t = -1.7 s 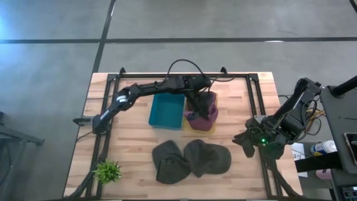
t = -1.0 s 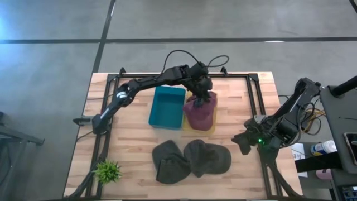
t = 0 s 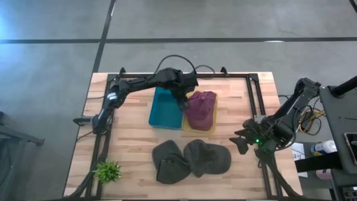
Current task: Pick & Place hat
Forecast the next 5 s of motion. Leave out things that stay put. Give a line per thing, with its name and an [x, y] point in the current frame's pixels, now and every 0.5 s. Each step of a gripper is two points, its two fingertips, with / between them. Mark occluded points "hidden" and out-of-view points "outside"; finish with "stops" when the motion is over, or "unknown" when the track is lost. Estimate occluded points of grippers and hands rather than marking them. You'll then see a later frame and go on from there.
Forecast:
robot's left gripper: [180, 95]/[183, 100] [196, 98]/[197, 104] [191, 90]/[192, 95] [199, 89]/[201, 94] [190, 118]/[191, 124] [182, 137]/[182, 142] [175, 139]/[173, 143] [169, 148]/[167, 151] [177, 148]/[176, 151] [189, 154]/[189, 157] [188, 160]/[189, 164]
robot's right gripper: [230, 139]/[234, 133] [230, 139]/[235, 133] [230, 139]/[235, 133] [230, 143]/[235, 138] [224, 155]/[227, 149] [226, 167]/[224, 158] [218, 163]/[216, 154] [208, 153]/[208, 149] [226, 170]/[231, 168] [232, 164]/[237, 161] [226, 161]/[229, 158]

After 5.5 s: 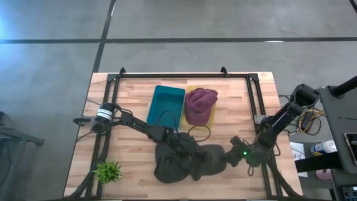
dark gray cap: [204, 160] [202, 156] [200, 152] [201, 152] [205, 153] [205, 156] [203, 156] [205, 154] [209, 159] [216, 160] [213, 165]
dark gray cap: [172, 162] [168, 161] [164, 159] [162, 158] stops
robot's left gripper: [194, 160]/[196, 164] [196, 158]/[197, 162] [199, 159]/[200, 163] [199, 136]/[199, 141] [205, 153]/[207, 158] [208, 158]/[210, 163] [195, 153]/[197, 159] [202, 162]/[199, 168] [187, 149]/[188, 155] [188, 146]/[190, 149] [189, 147]/[192, 151]
robot's right gripper: [219, 159]/[222, 156] [215, 162]/[215, 160] [218, 162]/[218, 162] [228, 147]/[228, 146] [226, 155]/[226, 155] [223, 159]/[223, 159] [225, 161]/[224, 160] [223, 159]/[223, 158] [229, 164]/[228, 164] [236, 166]/[236, 166] [232, 170]/[232, 170]

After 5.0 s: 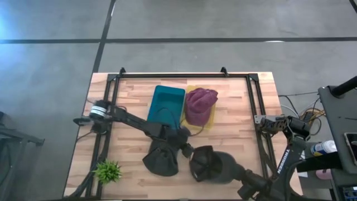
dark gray cap: [213, 165] [210, 164] [207, 163] [205, 162] [205, 162] [204, 164] [204, 167] [207, 167] [208, 165] [208, 163] [207, 161]
dark gray cap: [162, 156] [164, 157] [166, 158] [167, 158] [167, 158] [167, 158] [168, 158] [169, 157] [172, 153] [174, 150] [170, 149]
robot's left gripper: [189, 147]/[192, 151] [193, 153]/[196, 156] [208, 160]/[210, 163] [209, 167]/[211, 170] [209, 166]/[210, 171] [206, 165]/[206, 170] [199, 158]/[201, 163] [191, 162]/[194, 166] [198, 174]/[200, 178] [197, 165]/[200, 170] [186, 163]/[190, 167]
robot's right gripper: [232, 170]/[232, 170] [232, 168]/[231, 168] [223, 167]/[223, 166] [218, 165]/[218, 165] [221, 165]/[221, 165] [222, 165]/[221, 164] [222, 164]/[222, 164] [228, 165]/[227, 165] [232, 167]/[231, 167] [233, 168]/[232, 167] [248, 166]/[244, 162]

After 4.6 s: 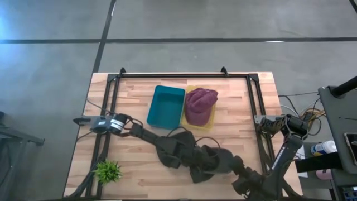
dark gray cap: [209, 162] [206, 161] [205, 159] [206, 158] [207, 158] [212, 156] [212, 150] [212, 149] [210, 148] [208, 149] [207, 150]
dark gray cap: [175, 149] [169, 149] [164, 149] [163, 148] [162, 148] stops
robot's left gripper: [195, 165]/[198, 170] [189, 161]/[193, 166] [190, 157]/[192, 164] [195, 167]/[195, 173] [205, 167]/[204, 173] [210, 161]/[210, 168] [212, 154]/[212, 161] [197, 152]/[197, 158] [194, 149]/[194, 155] [194, 161]/[194, 168] [191, 164]/[190, 171]
robot's right gripper: [235, 169]/[233, 167] [247, 168]/[243, 164] [227, 175]/[224, 170] [211, 172]/[209, 166] [213, 177]/[211, 170] [222, 179]/[220, 172] [219, 176]/[217, 170] [211, 170]/[209, 164] [212, 168]/[211, 162] [213, 174]/[210, 168] [206, 173]/[204, 167]

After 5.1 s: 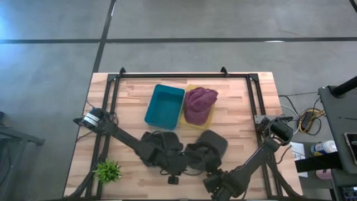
dark gray cap: [206, 150] [206, 150] [207, 150] [206, 150] [192, 146] [178, 132] [168, 104] [160, 96] [163, 105] [167, 105] [167, 105]
robot's left gripper: [188, 163]/[188, 170] [181, 163]/[181, 170] [175, 152]/[175, 160] [164, 133]/[165, 141] [154, 125]/[155, 133] [146, 121]/[148, 127] [145, 112]/[148, 118] [137, 97]/[141, 102] [133, 93]/[137, 99] [135, 95]/[139, 100] [140, 103]/[144, 107]
robot's right gripper: [206, 174]/[204, 168] [204, 171]/[202, 165] [207, 169]/[206, 164] [205, 171]/[205, 171] [186, 160]/[186, 160] [172, 129]/[172, 129] [168, 91]/[168, 91] [152, 92]/[152, 92] [162, 101]/[162, 101] [171, 93]/[173, 91] [181, 97]/[183, 92]

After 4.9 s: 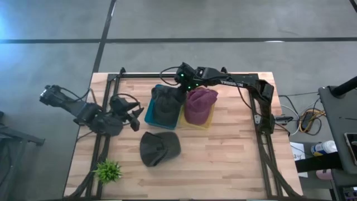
dark gray cap: [160, 149] [160, 149] [160, 149] [160, 149] [160, 149] [167, 153] [174, 157] [181, 159] [186, 160] stops
robot's left gripper: [140, 103]/[144, 107] [143, 99]/[148, 102] [149, 96]/[152, 100] [153, 115]/[154, 118] [147, 143]/[147, 148] [159, 160]/[160, 165] [183, 167]/[183, 173] [170, 164]/[170, 170] [182, 170]/[183, 175] [183, 167]/[184, 173] [187, 169]/[188, 174]
robot's right gripper: [176, 92]/[179, 88] [177, 100]/[178, 96] [178, 101]/[180, 97] [183, 101]/[183, 96] [189, 126]/[187, 122] [199, 152]/[198, 148] [205, 165]/[203, 160] [194, 175]/[191, 170] [194, 175]/[190, 171] [201, 181]/[197, 176] [198, 179]/[193, 174]

